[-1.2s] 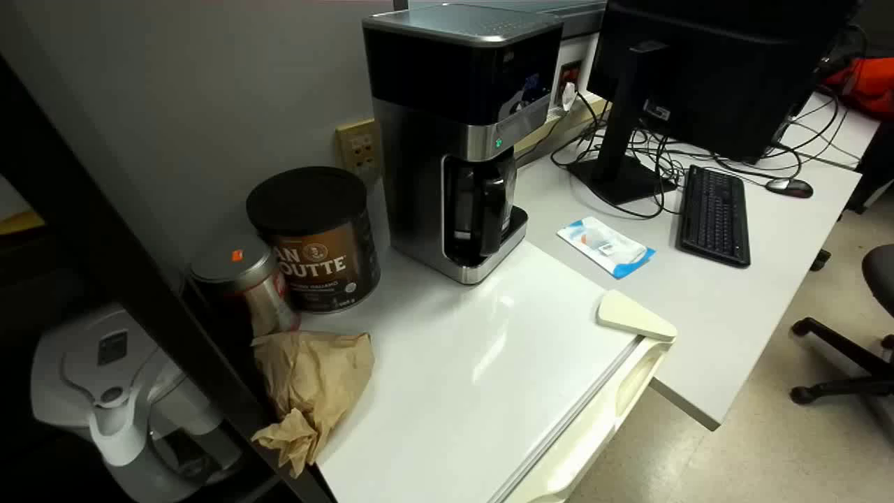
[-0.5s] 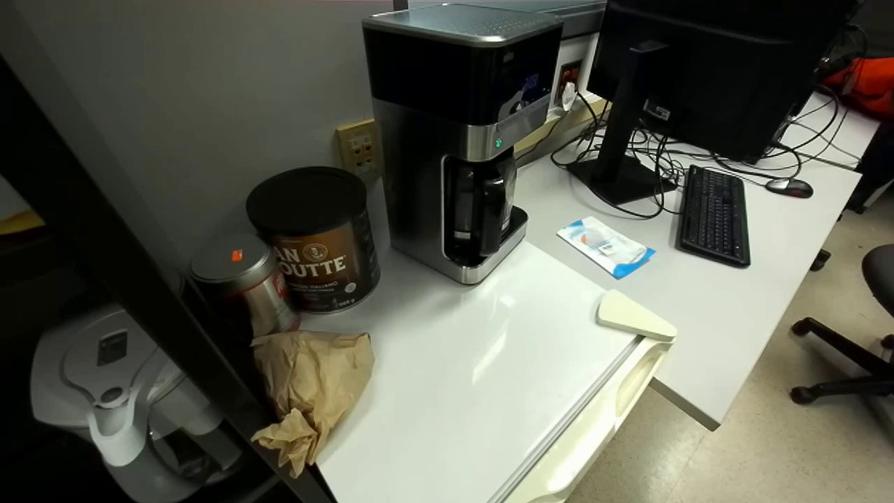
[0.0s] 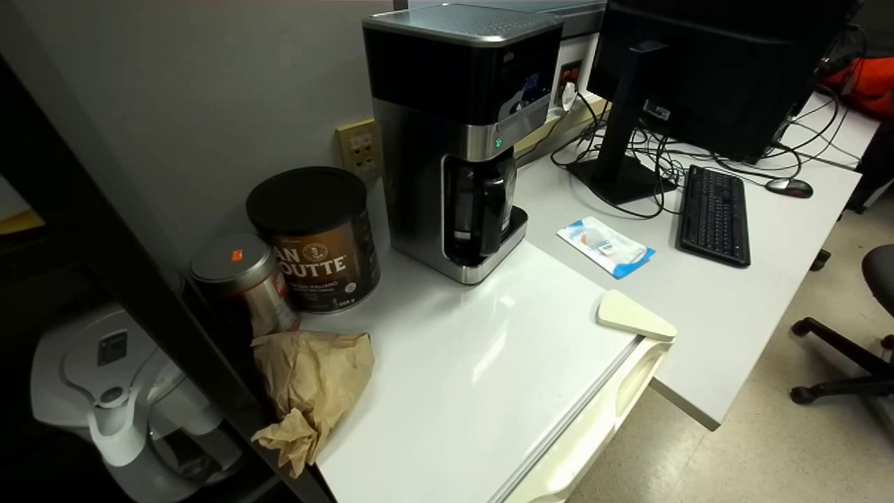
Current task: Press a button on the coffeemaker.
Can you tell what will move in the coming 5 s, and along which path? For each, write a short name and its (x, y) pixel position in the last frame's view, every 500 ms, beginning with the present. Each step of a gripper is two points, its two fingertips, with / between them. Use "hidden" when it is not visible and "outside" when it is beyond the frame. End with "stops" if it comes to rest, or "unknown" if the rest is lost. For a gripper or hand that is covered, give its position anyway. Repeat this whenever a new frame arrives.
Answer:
gripper: outside (850, 66)/(811, 95) (773, 44)/(757, 58) (691, 67)/(690, 68) (635, 70)/(635, 70) (600, 87)/(600, 88) (579, 97)/(579, 97) (564, 102)/(564, 103) (554, 97)/(554, 98) (553, 105)/(553, 105) (555, 112)/(555, 112)

